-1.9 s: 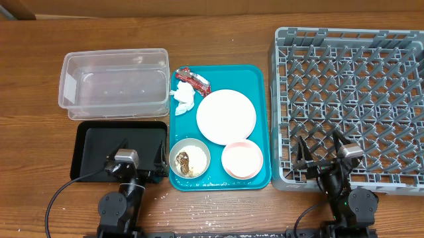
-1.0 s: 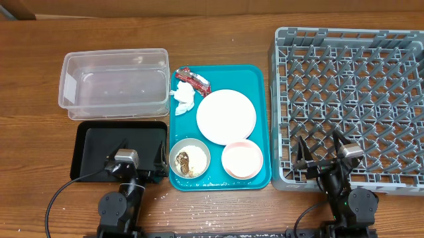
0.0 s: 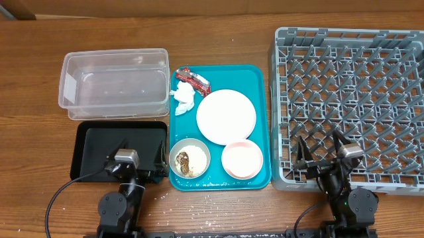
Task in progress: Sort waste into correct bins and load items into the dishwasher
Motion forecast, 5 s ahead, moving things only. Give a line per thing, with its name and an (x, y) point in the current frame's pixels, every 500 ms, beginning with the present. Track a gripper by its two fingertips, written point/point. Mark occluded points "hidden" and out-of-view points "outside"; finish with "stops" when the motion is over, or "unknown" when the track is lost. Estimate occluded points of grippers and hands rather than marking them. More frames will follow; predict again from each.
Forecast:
white cup: (242, 159) (242, 159) (242, 159) (242, 159) (242, 159) (239, 152) (229, 134) (219, 116) (245, 117) (279, 123) (313, 128)
robot's left gripper: (128, 140)/(162, 142) (128, 139)/(161, 141) (149, 137)/(177, 147) (149, 134)/(181, 138) (212, 148)/(242, 161) (229, 157)/(235, 160) (225, 141)/(225, 141) (204, 108)/(204, 108) (210, 115)/(210, 115) (197, 110)/(208, 113) (148, 116)/(175, 112)
robot's right gripper: (299, 136)/(333, 129) (299, 136)/(333, 129) (290, 145)/(317, 133) (297, 118)/(326, 118) (290, 103)/(318, 110) (289, 111)/(318, 119) (290, 112)/(317, 120) (255, 125)/(263, 109) (226, 136)/(229, 120) (238, 130)/(248, 118) (311, 135)/(331, 143)

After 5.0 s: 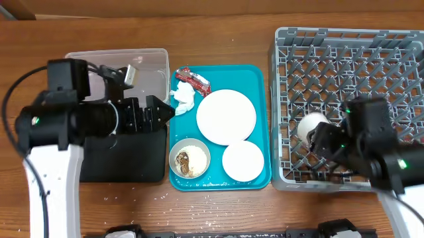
white cup: (313, 128) (295, 143) hidden hidden hidden hidden (292, 145) stops
pink bowl: (242, 161) (242, 161) (242, 161) (242, 161) (239, 158) (263, 126) (352, 75) (387, 87) (388, 90) (371, 87) (360, 87)
robot's left gripper: (148, 116)/(175, 112) (135, 117)/(167, 119) (100, 133)/(140, 125) (77, 150)/(120, 134) stops
robot's right gripper: (311, 135)/(331, 143) (294, 141)/(319, 150) (272, 137)/(294, 135) (246, 152)/(262, 148) (253, 153)/(254, 153) (285, 124)/(285, 124) (380, 93)/(380, 93) (398, 100)/(398, 100) (393, 101)/(393, 101) (376, 97)/(376, 97) (372, 95)/(372, 95)

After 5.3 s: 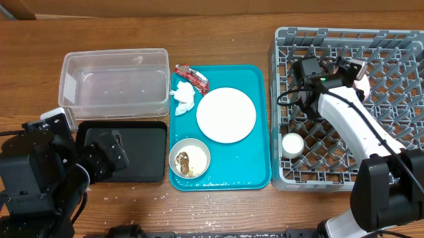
pink bowl: (354, 87) (336, 97) (326, 103) (326, 103) (326, 103) (326, 103) hidden hidden hidden hidden hidden
pale pink plate: (226, 115) (226, 115) (226, 115) (226, 115) (217, 123) (218, 109) (290, 64) (327, 69) (350, 87) (374, 106) (374, 106)
grey bowl: (189, 158) (189, 158) (189, 158) (189, 158) (188, 165) stops
white rice: (191, 161) (191, 161) (191, 161) (191, 161) (190, 167) stops
robot's right gripper: (362, 96)/(362, 96) (330, 93)/(351, 97) (241, 109)/(263, 112) (230, 137)/(245, 145) (238, 139)/(239, 139) (246, 123)/(246, 124) (323, 78)/(323, 79) (406, 83)/(407, 84) (395, 92)/(395, 92) (350, 96)/(370, 98) (283, 95)/(305, 96)

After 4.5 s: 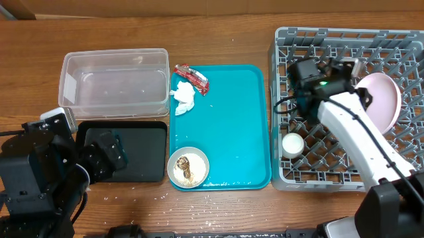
robot's left gripper: (77, 149)/(119, 134) (77, 149)/(119, 134) (77, 149)/(119, 134) (77, 149)/(119, 134) (77, 149)/(119, 134) (76, 150)/(119, 134) (76, 150)/(119, 134) (76, 149)/(119, 134) (79, 150)/(121, 133) (158, 110)/(192, 103) (189, 107)/(213, 105)
robot's right gripper: (350, 96)/(370, 98) (283, 95)/(305, 96) (228, 115)/(252, 115) (210, 123)/(241, 126) (250, 101)/(286, 93) (306, 115)/(343, 111) (309, 134)/(345, 131) (307, 133)/(341, 130) stops

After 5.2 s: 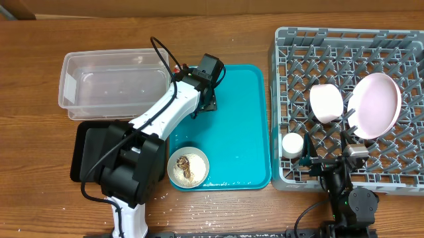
grey bowl: (188, 167) (188, 167) (188, 167) (188, 167) (188, 167) (188, 167) (188, 167) (188, 167) (190, 163) (175, 144) (160, 145)
red foil wrapper: (192, 79) (192, 79) (192, 79) (192, 79) (192, 79) hidden (145, 91) stops
brown food scrap: (184, 167) (184, 167) (184, 167) (184, 167) (184, 167) (184, 167) (184, 167) (184, 167) hidden (172, 151) (152, 157)
robot's left gripper: (180, 106)/(204, 103) (186, 103)/(188, 103) (151, 69)/(155, 68) (184, 59)/(210, 56) (203, 87)/(203, 87) (160, 75)/(160, 74) (158, 99)/(187, 91) (200, 156)/(222, 157) (205, 166)/(211, 167) (208, 148)/(208, 148) (164, 138)/(164, 138)

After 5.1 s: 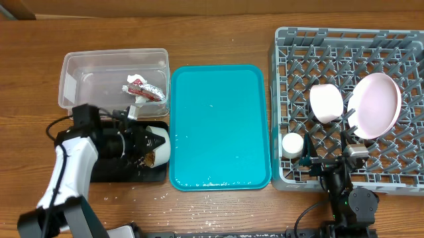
grey bowl: (157, 147) (156, 142) (155, 137) (154, 132) (208, 99) (303, 78) (309, 81) (308, 79) (296, 85) (288, 90) (288, 90)
brown food scrap: (148, 159) (144, 161) (140, 163) (136, 165) (136, 165) hidden (135, 166) (135, 166) (135, 166) hidden (135, 166)
robot's left gripper: (164, 140)/(164, 140) (152, 131)/(152, 131) (154, 133)/(154, 133) (152, 130)/(152, 130) (214, 88)/(214, 88) (311, 78)/(311, 78) (314, 82)/(314, 82) (313, 80)/(313, 80) (285, 78)/(295, 75) (260, 92)/(273, 81) (148, 117)/(187, 119)

